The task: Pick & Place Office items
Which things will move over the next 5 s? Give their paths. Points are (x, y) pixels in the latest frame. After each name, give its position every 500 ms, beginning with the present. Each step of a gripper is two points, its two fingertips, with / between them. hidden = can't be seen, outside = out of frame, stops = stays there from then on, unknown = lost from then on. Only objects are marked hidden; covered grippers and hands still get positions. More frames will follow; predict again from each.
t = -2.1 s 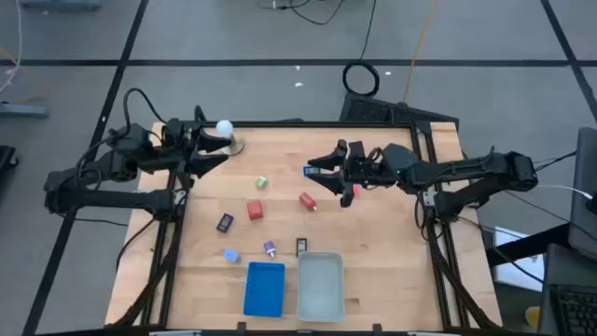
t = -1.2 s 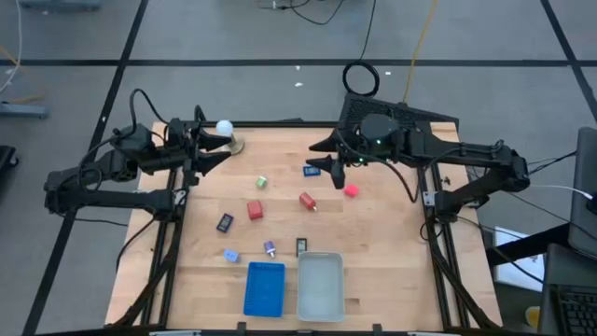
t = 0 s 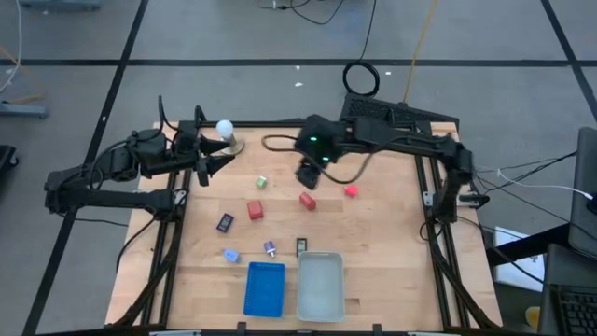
robot's right gripper: (297, 174)/(301, 164) (296, 187)/(305, 179) (301, 194)/(310, 186) (301, 200)/(309, 191) (300, 203)/(308, 195) (302, 205)/(310, 197) (300, 203)/(309, 196) (296, 203)/(303, 195) (293, 205)/(306, 193) (294, 204)/(308, 190) (302, 211)/(315, 198)

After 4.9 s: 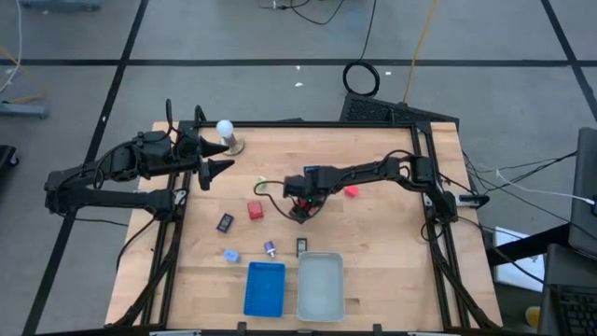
red wall charger: (305, 203) (302, 203) (302, 203) (302, 203) hidden hidden (300, 200) (304, 209) (311, 232) (311, 255) hidden
robot's left gripper: (230, 148)/(235, 161) (230, 148)/(235, 161) (230, 148)/(236, 161) (230, 148)/(235, 161) (230, 147)/(235, 161) (230, 148)/(236, 161) (231, 147)/(236, 159) (232, 143)/(236, 153) (242, 147)/(248, 157) (246, 147)/(252, 157) (248, 147)/(252, 158)
robot's right gripper: (303, 211)/(316, 197) (296, 212)/(309, 199) (298, 211)/(311, 199) (300, 209)/(308, 201) (300, 208)/(308, 201) (297, 206)/(305, 199) (297, 206)/(304, 197) (302, 213)/(307, 202) (309, 243)/(311, 230) (309, 267)/(310, 252) (309, 272)/(309, 259)

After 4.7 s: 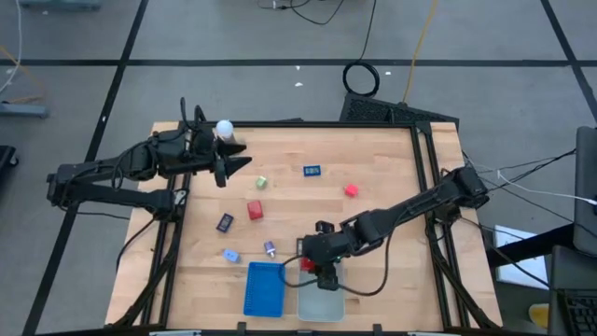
red wall charger: (309, 262) hidden hidden hidden hidden (312, 281) stops
robot's left gripper: (248, 147)/(252, 158) (248, 147)/(252, 158) (248, 147)/(252, 158) (248, 147)/(252, 158) (247, 147)/(252, 158) (246, 147)/(250, 158) (246, 146)/(249, 157) (247, 142)/(248, 154) (247, 143)/(247, 152) (246, 139)/(247, 147) (245, 137)/(247, 145)
robot's right gripper: (309, 270)/(310, 256) (309, 275)/(309, 261) (309, 280)/(310, 263) (309, 282)/(310, 261) (306, 272)/(307, 251) (315, 239)/(318, 220) (319, 212)/(326, 195) (333, 189)/(343, 175) (346, 195)/(353, 180) stops

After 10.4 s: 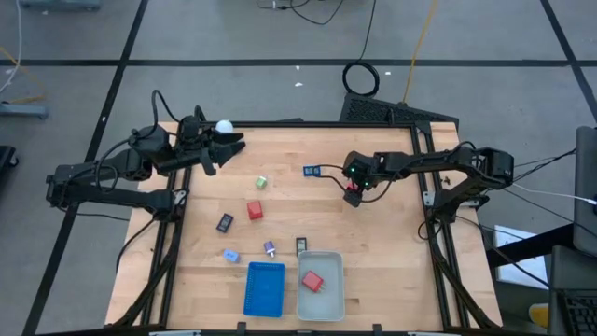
pink cube charger: (351, 190) (351, 190) (351, 190) (351, 190) (351, 190) (350, 188) (342, 194) (332, 213) (325, 239) (319, 256) (318, 260)
robot's right gripper: (347, 193)/(355, 181) (347, 195)/(355, 182) (345, 198)/(354, 186) (347, 196)/(351, 189) (347, 196)/(351, 191) (346, 194)/(350, 188) (339, 194)/(341, 189) (332, 221)/(330, 214) (324, 249)/(322, 241) (318, 264)/(316, 255) (316, 266)/(313, 256)

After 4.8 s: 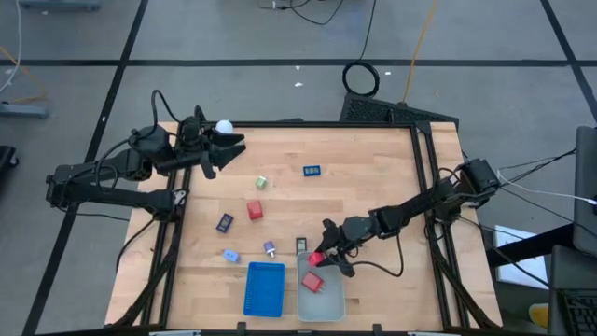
robot's left gripper: (245, 136)/(246, 146) (245, 136)/(246, 146) (245, 137)/(246, 147) (247, 143)/(246, 154) (227, 145)/(227, 156) (195, 140)/(205, 147) (216, 158)/(230, 166) (234, 151)/(247, 157) (242, 156)/(254, 164) (250, 159)/(262, 167) (251, 174)/(263, 181)
robot's right gripper: (316, 265)/(314, 257) (318, 267)/(315, 258) (318, 268)/(314, 258) (310, 257)/(305, 246) (292, 218)/(292, 207) (290, 184)/(293, 176) (290, 180)/(294, 173) (292, 182)/(296, 174) (295, 175)/(298, 167) stops

